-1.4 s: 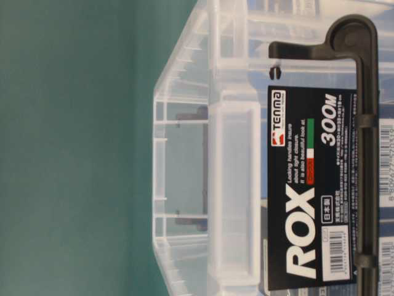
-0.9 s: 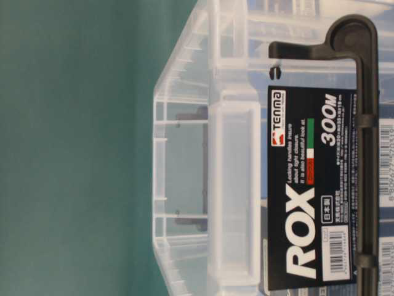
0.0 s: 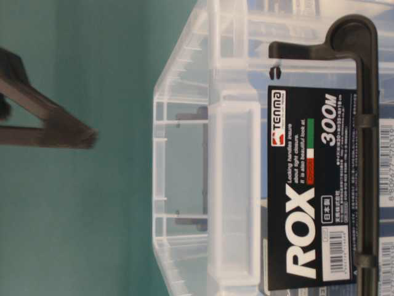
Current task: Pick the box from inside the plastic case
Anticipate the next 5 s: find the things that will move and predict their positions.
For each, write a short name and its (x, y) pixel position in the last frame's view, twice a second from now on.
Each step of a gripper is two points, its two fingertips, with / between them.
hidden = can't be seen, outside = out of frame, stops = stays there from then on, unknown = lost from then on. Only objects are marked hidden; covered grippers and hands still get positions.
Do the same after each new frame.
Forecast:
small black and white box: (320, 250) (320, 250) (320, 250) (320, 250) (320, 250) (320, 250) (278, 226) (165, 162) (53, 98) (71, 23) hidden
black robot gripper: (93, 141)/(97, 135) (160, 194)/(165, 189) (231, 246)/(226, 237) (270, 259)/(256, 246) (301, 257)/(282, 243) (325, 257)/(305, 243) (334, 258)/(316, 246) outside outside outside outside

